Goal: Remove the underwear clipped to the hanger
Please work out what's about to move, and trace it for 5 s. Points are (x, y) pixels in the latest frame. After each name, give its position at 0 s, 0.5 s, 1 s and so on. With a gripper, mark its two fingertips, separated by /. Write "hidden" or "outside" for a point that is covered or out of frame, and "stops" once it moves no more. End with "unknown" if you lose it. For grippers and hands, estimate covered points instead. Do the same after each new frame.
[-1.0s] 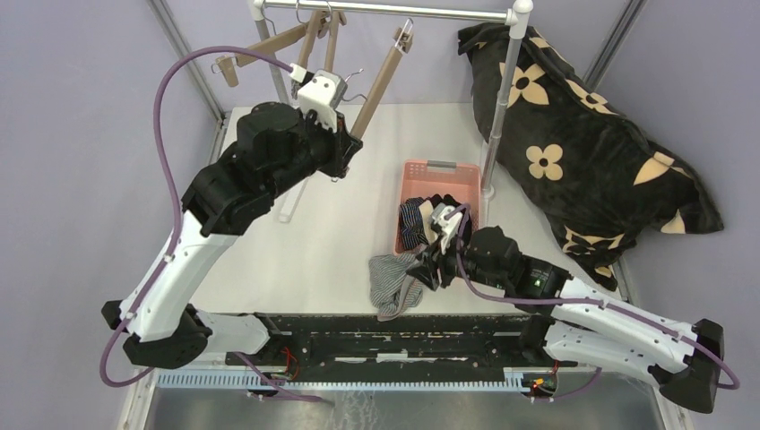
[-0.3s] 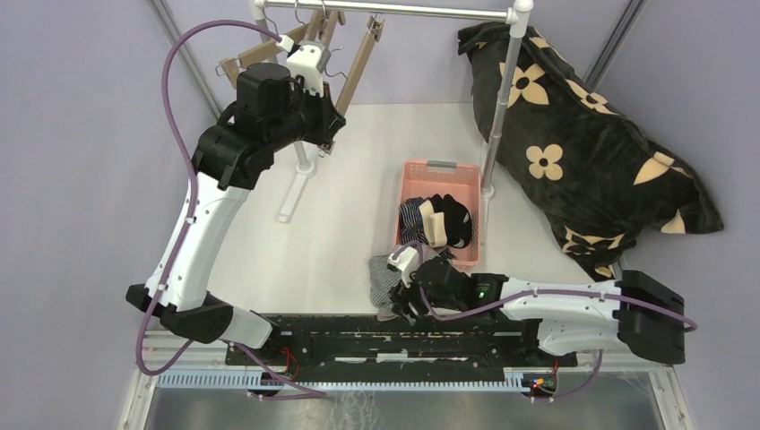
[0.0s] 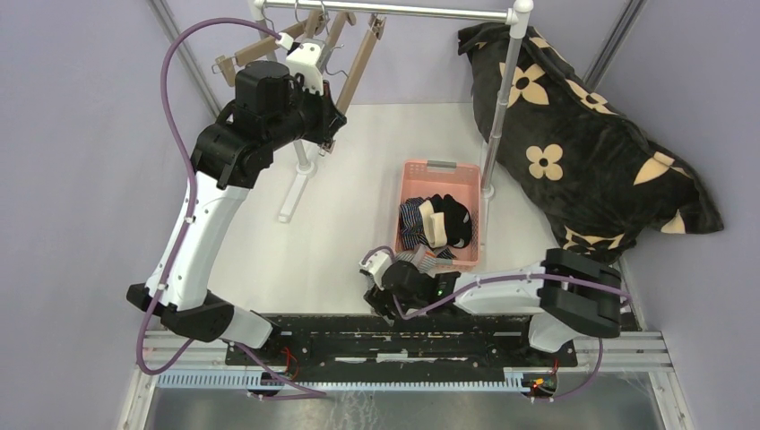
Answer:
grey striped underwear: (393, 279) (379, 271) (374, 291) (412, 221) (454, 215) (463, 215) (461, 213) (456, 210) (447, 201) (440, 195) (436, 193)
wooden clip hanger: (352, 86) (353, 81) (348, 75) (350, 67) (355, 60) (354, 54) (356, 50) (357, 51) (353, 59) stops
robot's left gripper: (343, 119)/(343, 119) (345, 114)/(345, 114) (340, 107)/(340, 107) (346, 93)/(346, 93) (354, 80)/(354, 80) (355, 63)/(355, 63) (357, 61)/(358, 61) (343, 69)/(377, 66) (327, 76)/(363, 75) (319, 96)/(355, 96) (303, 111)/(339, 112)
robot's right gripper: (376, 311)/(391, 290) (362, 293)/(362, 293) (381, 276)/(381, 276) (428, 223)/(428, 223) (459, 200)/(459, 200) (446, 207)/(446, 207) (439, 214)/(439, 214) (433, 215)/(433, 215) (421, 184)/(421, 184) (448, 178)/(448, 178) (441, 185)/(471, 178)

